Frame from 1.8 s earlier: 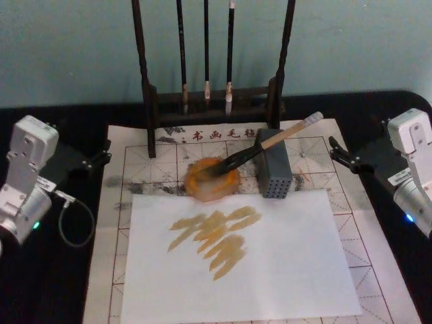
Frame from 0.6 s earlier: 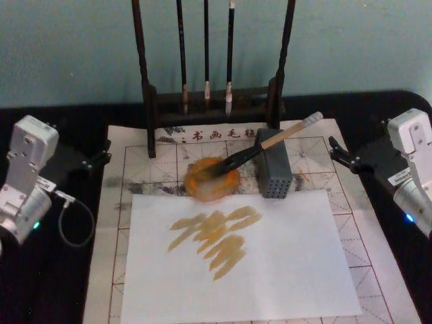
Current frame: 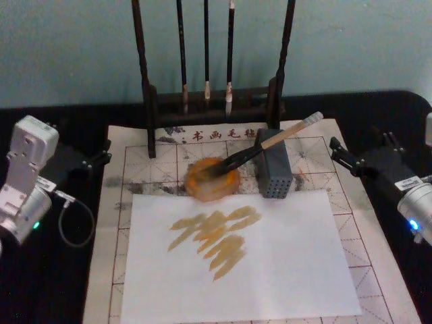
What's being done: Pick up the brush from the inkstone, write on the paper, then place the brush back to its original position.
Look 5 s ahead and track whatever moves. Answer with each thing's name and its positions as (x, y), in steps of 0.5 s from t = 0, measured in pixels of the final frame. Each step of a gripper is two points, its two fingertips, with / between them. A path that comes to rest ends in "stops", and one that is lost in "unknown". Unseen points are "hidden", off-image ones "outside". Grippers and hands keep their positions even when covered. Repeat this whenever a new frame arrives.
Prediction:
robot's right gripper: (334, 139)/(372, 127) (313, 135)/(343, 133) (306, 122)/(326, 131) (298, 119)/(313, 132) (291, 119)/(304, 133) (291, 117)/(304, 131) (294, 115)/(305, 130) (294, 115)/(305, 130) (294, 115)/(305, 130) (296, 118)/(302, 127) (299, 122)/(301, 125)

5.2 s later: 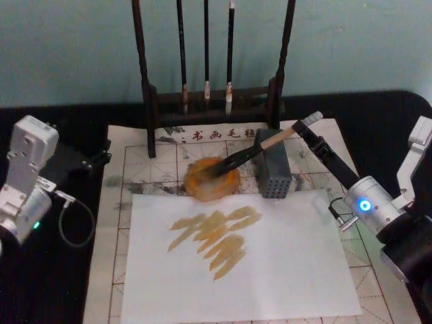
large calligraphy brush with wooden handle: (256, 149) (249, 149) (241, 150) (232, 157) (228, 171) (227, 180) (223, 190) (219, 199) (217, 203) (219, 202) (228, 195)
robot's right gripper: (299, 122)/(301, 125) (299, 122)/(301, 125) (288, 117)/(290, 119) (274, 121)/(276, 122) (267, 129)/(270, 128) (263, 143)/(266, 141) (261, 150)/(264, 147) (253, 155)/(255, 152) (247, 158)/(250, 156) (250, 158)/(253, 155) (260, 153)/(263, 151)

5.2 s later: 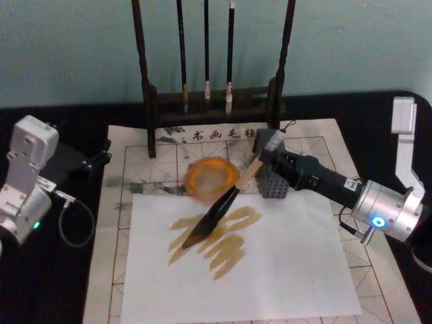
large calligraphy brush with wooden handle: (232, 192) (241, 185) (244, 171) (244, 163) (248, 153) (252, 144) (252, 147) (254, 148) (258, 149) stops
robot's right gripper: (264, 150)/(267, 148) (274, 143)/(277, 141) (283, 129)/(285, 128) (283, 124)/(286, 124) (289, 113)/(292, 114) (292, 111)/(295, 113) (292, 116)/(295, 117) (294, 117)/(297, 119) (300, 121)/(303, 123) stops

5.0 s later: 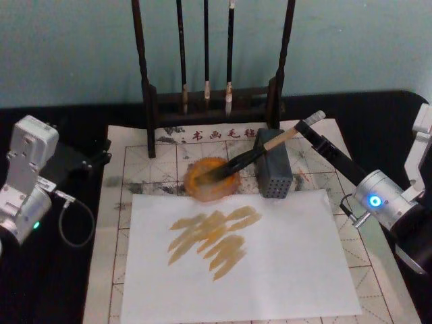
robot's right gripper: (301, 123)/(304, 125) (297, 120)/(305, 126) (294, 118)/(309, 129) (294, 117)/(309, 129) (299, 133)/(319, 139) (312, 139)/(340, 138) (300, 136)/(334, 132) stops

